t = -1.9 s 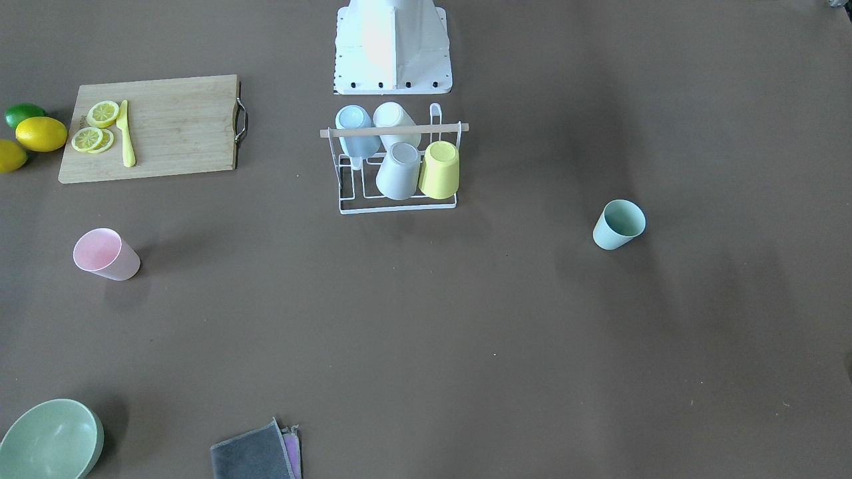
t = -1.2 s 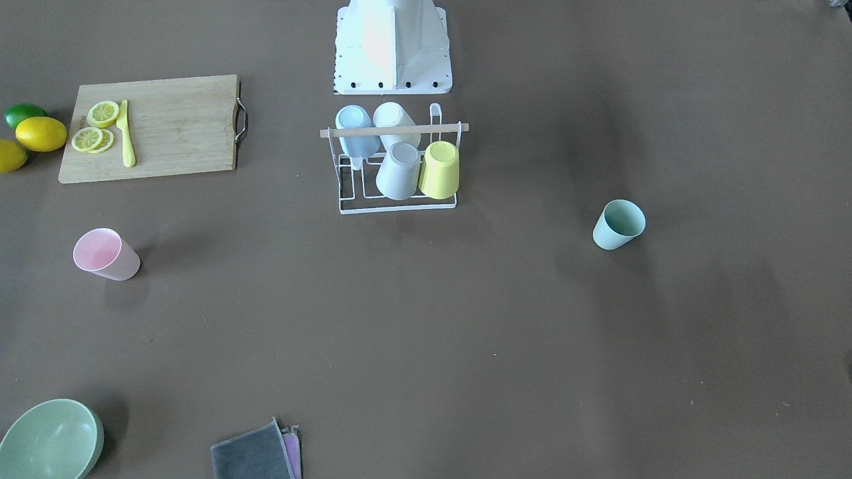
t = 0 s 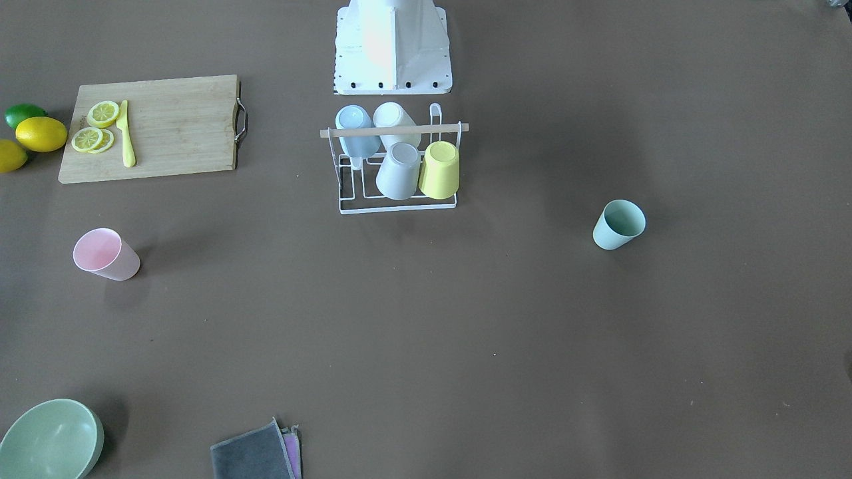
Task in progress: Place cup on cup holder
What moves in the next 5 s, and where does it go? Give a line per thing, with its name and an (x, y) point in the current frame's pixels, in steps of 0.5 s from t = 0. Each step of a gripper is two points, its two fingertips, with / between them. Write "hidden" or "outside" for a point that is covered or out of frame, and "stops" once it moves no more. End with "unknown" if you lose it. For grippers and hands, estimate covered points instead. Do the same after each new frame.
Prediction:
robot's left gripper: outside outside/(805, 210) (768, 251)/(704, 222) (637, 252)/(589, 220) (589, 240)/(556, 208) (604, 229)/(573, 196) (618, 240)/(587, 205) (633, 263)/(608, 224) (622, 286)/(602, 243) (618, 267)/(600, 224) (611, 255)/(593, 212)
robot's right gripper: outside outside outside outside (35, 243)/outside (95, 263)/(28, 285) (125, 276)/(63, 303) (144, 271)/(89, 302) (151, 264)/(102, 298) (150, 260)/(104, 295) (155, 258)/(112, 292)

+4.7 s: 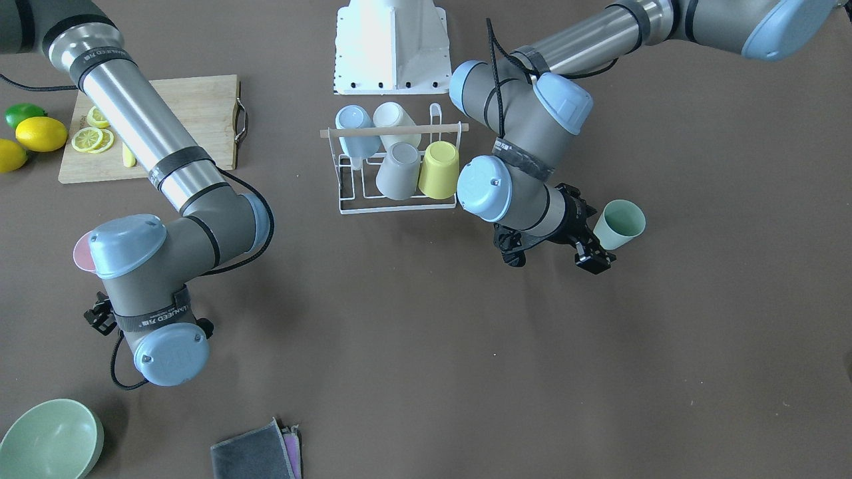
robot's left gripper: (612, 260)/(595, 217) (610, 254)/(593, 211) (604, 245)/(589, 204) (602, 239)/(589, 199) (610, 239)/(597, 198) (623, 244)/(610, 204) (632, 250)/(620, 210) (637, 251)/(625, 211) stops
robot's right gripper: (151, 259)/(106, 294) (158, 257)/(116, 292) (161, 256)/(121, 290) (161, 255)/(121, 290) (159, 255)/(119, 290) (157, 252)/(117, 287) (148, 243)/(109, 279) (145, 241)/(105, 276) stops

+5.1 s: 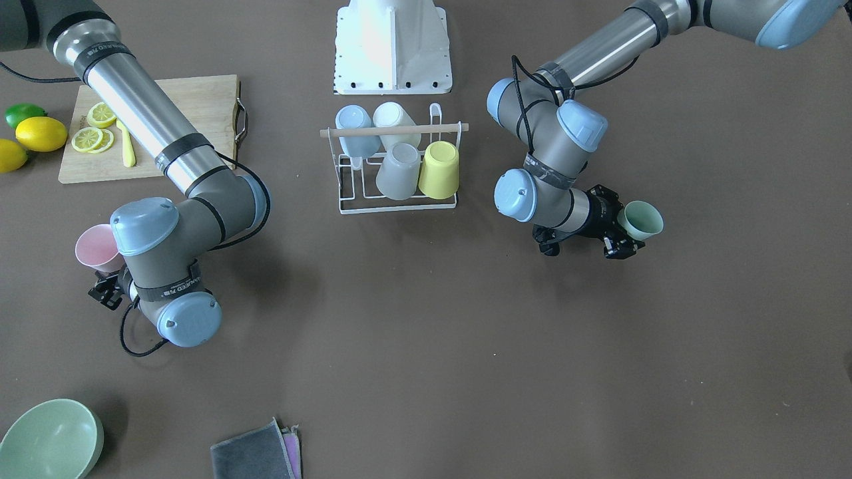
pink cup: (105, 249) (106, 248) (106, 247) (112, 251) (121, 260) (131, 269) (155, 296) (194, 318) (233, 304) (276, 274) (308, 243)
mint green cup: (636, 224) (652, 218) (669, 213) (682, 213) (693, 218) (704, 222) (719, 231) (724, 227) (705, 196) (634, 137) (574, 89)
robot's left gripper: (641, 246)/(632, 215) (653, 249)/(643, 219) (672, 245)/(661, 214) (710, 232)/(691, 202) (745, 238)/(711, 212) (738, 244)/(693, 226) (753, 269)/(700, 250) (749, 272)/(694, 249) (724, 235)/(670, 209) (624, 146)/(588, 118) (563, 111)/(539, 82)
robot's right gripper: (142, 237)/(104, 273) (140, 236)/(102, 272) (137, 238)/(105, 269) (131, 241)/(103, 268) (124, 246)/(93, 273) (148, 275)/(112, 300) (191, 306)/(156, 332) (221, 311)/(190, 343) (268, 293)/(240, 329) (304, 268)/(278, 305) (339, 230)/(317, 267)

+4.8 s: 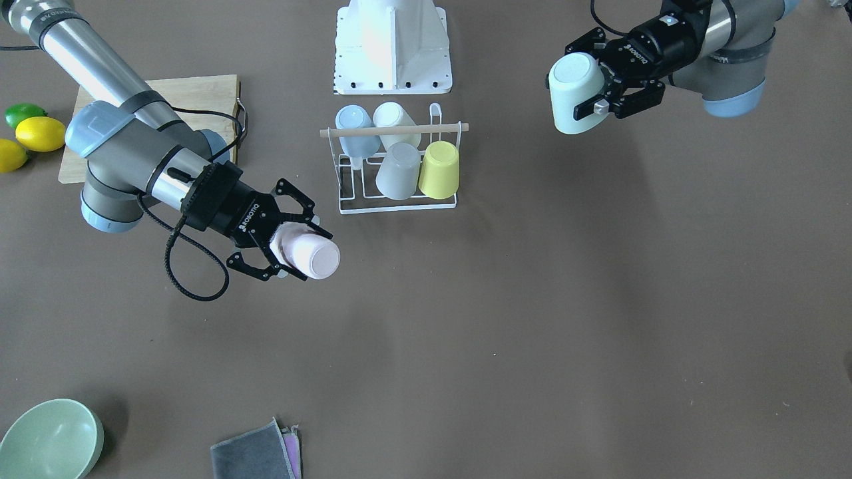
pink cup: (305, 250) (314, 229) (323, 207) (340, 184) (345, 174) (350, 165) (355, 155) (354, 161) (353, 168) stops
mint green cup: (576, 93) (570, 81) (560, 68) (492, 54) (472, 60) (454, 67) (436, 74) (436, 79) (437, 83) stops
robot's left gripper: (576, 116)/(549, 88) (555, 95)/(534, 67) (558, 86)/(535, 58) (489, 71)/(473, 41) (433, 79)/(423, 52) (422, 84)/(412, 58) (423, 88)/(413, 61) (428, 94)/(417, 68) (428, 99)/(417, 73) stops
robot's right gripper: (330, 244)/(307, 281) (344, 206)/(323, 245) (358, 185)/(336, 222) (363, 171)/(341, 207) (381, 153)/(360, 187) (380, 140)/(360, 173) (379, 141)/(360, 173) (377, 141)/(357, 174) (373, 133)/(346, 178) (354, 136)/(325, 181) (296, 168)/(269, 214)

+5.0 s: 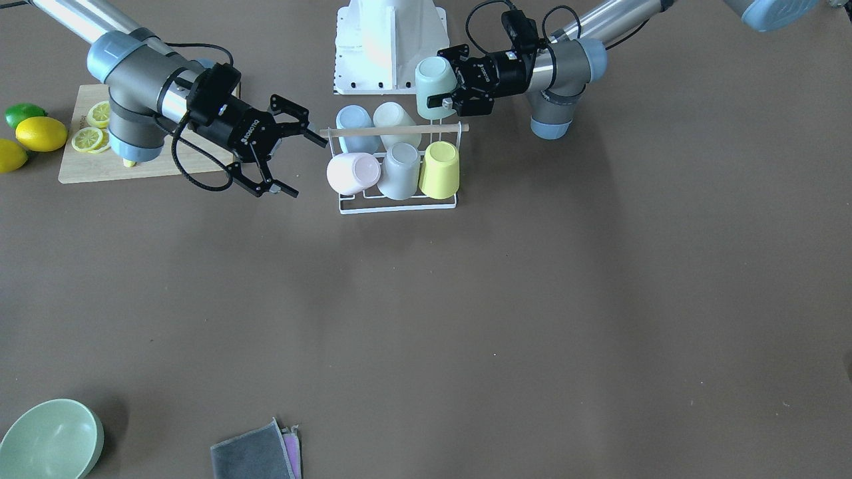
mint green cup: (435, 88) (436, 105) (434, 121) stops
robot's left gripper: (425, 102)/(414, 75) (433, 105)/(417, 68) (433, 104)/(418, 67) (452, 110)/(433, 73) (490, 121)/(463, 85) (523, 169)/(490, 133) (560, 210)/(521, 179) (595, 226)/(554, 201) (607, 215)/(561, 196) (652, 209)/(603, 203) (810, 203)/(758, 212)
robot's right gripper: (302, 165)/(276, 211) (192, 215)/(153, 252) (63, 248)/(9, 254) outside outside outside outside outside outside outside outside

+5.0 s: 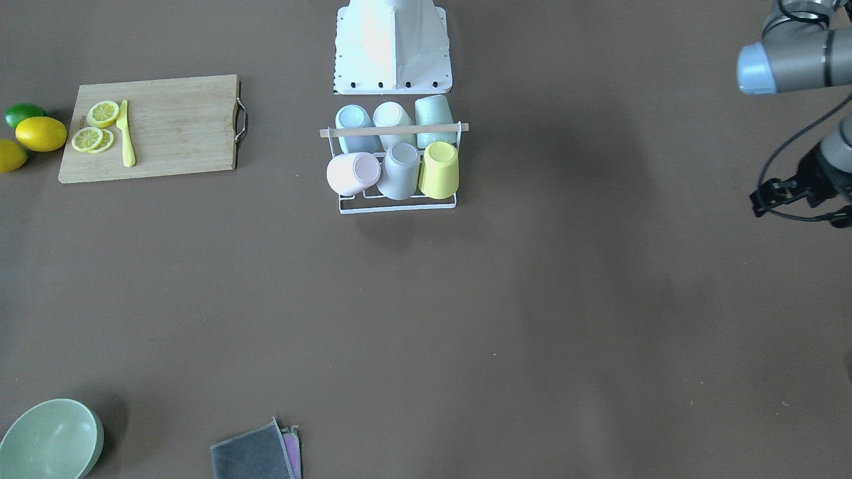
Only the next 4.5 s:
robot's left gripper: (794, 206)/(743, 214) outside outside outside outside stops

